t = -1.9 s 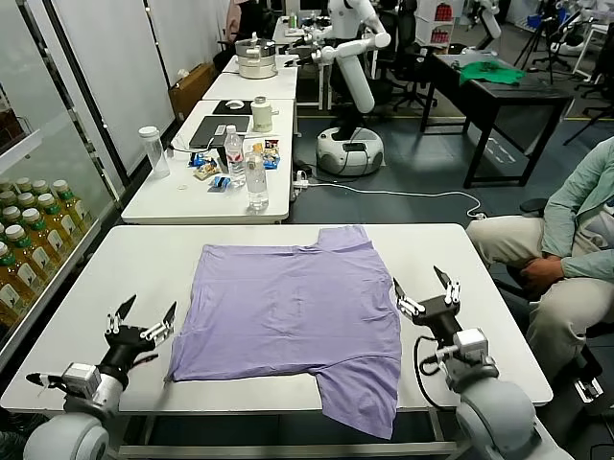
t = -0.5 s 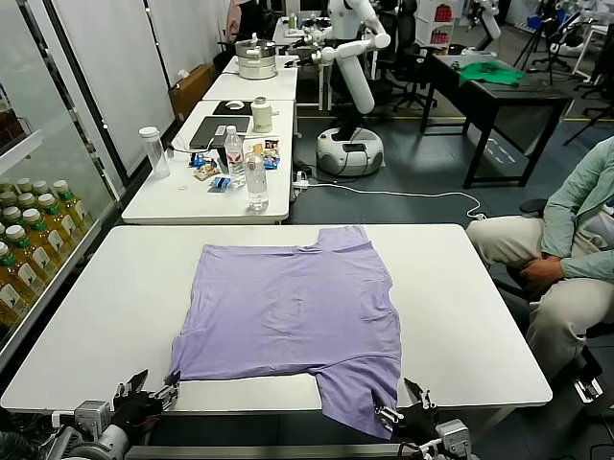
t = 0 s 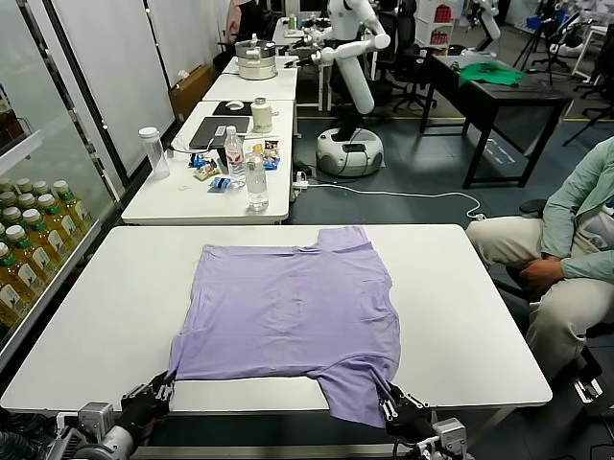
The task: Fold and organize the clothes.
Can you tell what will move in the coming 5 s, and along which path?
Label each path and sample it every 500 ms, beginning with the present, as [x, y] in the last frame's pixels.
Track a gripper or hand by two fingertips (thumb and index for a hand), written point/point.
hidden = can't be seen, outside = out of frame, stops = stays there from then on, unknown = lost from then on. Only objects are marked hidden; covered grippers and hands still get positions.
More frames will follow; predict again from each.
purple T-shirt: [299, 316] [299, 320] [296, 329] [293, 321] [290, 313] [290, 310] [290, 310] [290, 310] [290, 310] [290, 310] [290, 322]
robot's left gripper: [166, 373]/[176, 373] [168, 377]/[170, 377] [153, 383]/[156, 383] [158, 355]/[161, 355] [167, 343]/[169, 344] [171, 336]/[173, 336] [161, 324]/[174, 324] [139, 323]/[173, 323] [148, 348]/[184, 348] [165, 355]/[180, 355] [167, 364]/[169, 364]
robot's right gripper: [389, 385]/[384, 387] [398, 386]/[395, 387] [403, 367]/[400, 368] [393, 338]/[391, 339] [388, 322]/[385, 323] [388, 319]/[385, 319] [396, 319]/[380, 322] [413, 322]/[379, 327] [406, 338]/[377, 342] [395, 342]/[386, 343] [398, 351]/[395, 352]

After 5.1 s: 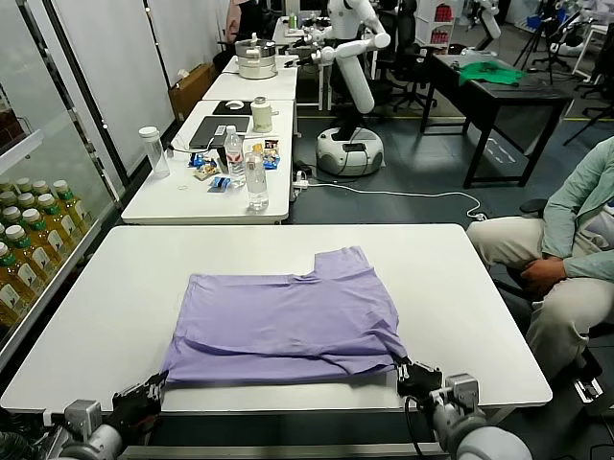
purple T-shirt: [290, 325] [288, 331] [287, 335] [287, 335] [287, 335] [287, 335] [287, 335] [287, 335] [287, 336] [286, 338] [284, 340]
human hand on the left: [537, 265]/[529, 276] outside [546, 286]/[535, 293] [553, 302]/[544, 310] [554, 311]/[544, 320] [550, 311]/[540, 320] [544, 302]/[534, 310] [544, 301]/[534, 310] [542, 301]/[533, 310] outside outside
human hand on the right: [531, 262]/[521, 274] [531, 261]/[520, 275] [544, 252]/[527, 268] [564, 267]/[554, 280] [569, 273]/[557, 281] [565, 271]/[552, 278] [557, 269]/[544, 275] [550, 271]/[538, 279] [540, 273]/[529, 282] [532, 276]/[523, 286] [524, 279]/[518, 290]
robot's left gripper: [164, 371]/[167, 371] [145, 370]/[162, 371] [131, 316]/[170, 321] [143, 291]/[178, 294] [156, 282]/[188, 285] [163, 280]/[194, 284] [168, 281]/[197, 285] [180, 283]/[191, 284] [186, 282]/[188, 283] [183, 284]/[184, 284] [179, 296]/[181, 296]
robot's right gripper: [397, 358]/[394, 359] [411, 342]/[390, 346] [397, 273]/[363, 277] [379, 246]/[347, 247] [383, 249]/[352, 250] [383, 254]/[353, 254] [380, 254]/[351, 254] [367, 257]/[354, 257] [363, 255]/[360, 255] [366, 253]/[364, 253] [377, 271]/[375, 271]

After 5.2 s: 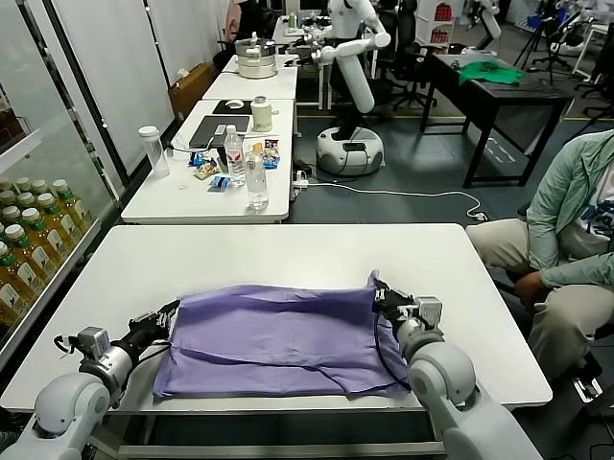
purple T-shirt: [284, 341] [283, 348] [283, 350] [283, 351] [283, 352] [283, 352] [283, 352] [283, 352] [270, 351] [248, 351] [210, 347]
human hand on the left: outside outside outside outside outside outside [539, 290]/[527, 301] [539, 287]/[525, 293] [563, 276]/[550, 283] [592, 267]/[579, 275] [581, 250]/[571, 261]
human hand on the right: [521, 280]/[515, 291] [518, 278]/[511, 290] [513, 281]/[506, 294] [514, 280]/[508, 294] [516, 279]/[510, 293] [516, 259]/[508, 268] [516, 239]/[506, 242] outside outside [582, 212]/[573, 227] [573, 224]/[563, 236]
robot's left gripper: [177, 301]/[179, 301] [173, 312]/[175, 312] [167, 316]/[168, 316] [170, 328]/[172, 328] [156, 330]/[174, 332] [146, 338]/[184, 338] [144, 341]/[183, 336] [158, 344]/[188, 341] [178, 344]/[185, 344] [147, 333]/[150, 333] [50, 313]/[54, 313]
robot's right gripper: [380, 282]/[378, 283] [383, 295]/[380, 295] [387, 298]/[384, 298] [386, 305]/[384, 305] [399, 311]/[379, 313] [406, 312]/[370, 315] [404, 312]/[367, 316] [402, 312]/[366, 316] [402, 312]/[365, 316] [402, 309]/[365, 313] [402, 305]/[365, 310]

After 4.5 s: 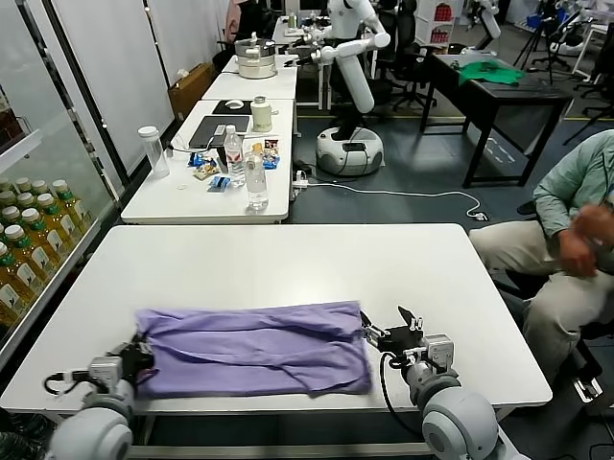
purple T-shirt: [248, 351] [210, 347] [196, 345] [214, 344] [225, 343] [224, 344] [224, 345] [224, 345] [213, 346] [99, 330] [161, 323]
human hand on the left: [592, 267]/[579, 275] [581, 250]/[571, 261] [574, 239]/[566, 252] [573, 238]/[566, 251] [572, 237]/[566, 250] stops
human hand on the right: [582, 212]/[573, 227] [573, 224]/[563, 236] [567, 231]/[557, 240] [566, 230]/[557, 239] stops
robot's left gripper: [147, 333]/[150, 333] [50, 313]/[54, 313] [154, 306]/[157, 306] [221, 307]/[224, 307] [244, 300]/[259, 299] [165, 312]/[204, 311] [141, 339]/[180, 335] [163, 342]/[184, 339] [168, 339]/[170, 338] [58, 302]/[61, 302] [167, 293]/[171, 293]

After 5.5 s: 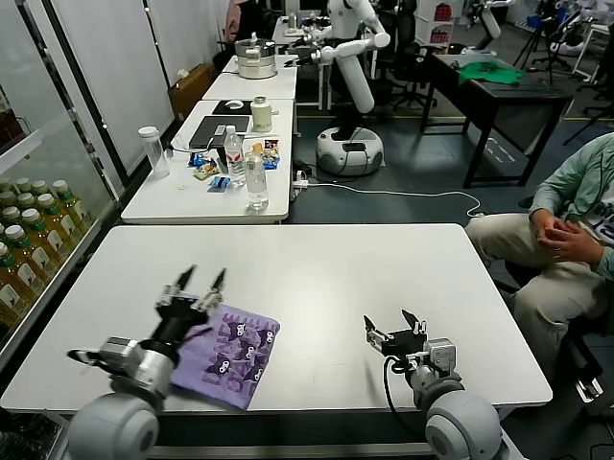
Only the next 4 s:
purple T-shirt: [209, 351] [209, 351] [209, 351] [230, 346] [264, 337] [293, 331] stops
human hand on the left: [569, 226]/[556, 240] [574, 225]/[559, 240] [575, 225]/[559, 240] [574, 225]/[558, 240] [573, 225]/[557, 240] [570, 229]/[555, 242] [568, 237]/[556, 248] [575, 236]/[565, 249] [570, 240]/[561, 251]
human hand on the right: [566, 222]/[545, 232] [576, 222]/[544, 235] [579, 223]/[543, 240] [578, 224]/[543, 243] [577, 224]/[543, 243] [571, 227]/[543, 244] [566, 235]/[545, 244] [578, 231]/[555, 241] [572, 236]/[555, 243]
robot's left gripper: [203, 273]/[231, 276] [118, 268]/[166, 271] [98, 272]/[148, 274] [99, 276]/[148, 279] [97, 278]/[146, 281] [105, 281]/[153, 285] [110, 280]/[157, 284] [129, 266]/[174, 273] [133, 263]/[177, 272]
robot's right gripper: [406, 312]/[369, 318] [353, 321]/[318, 329] [294, 343]/[260, 353] [269, 357]/[256, 359] [286, 328]/[284, 328] [350, 306]/[343, 307] [395, 282]/[366, 288] [429, 259]/[392, 267] [437, 251]/[399, 260]

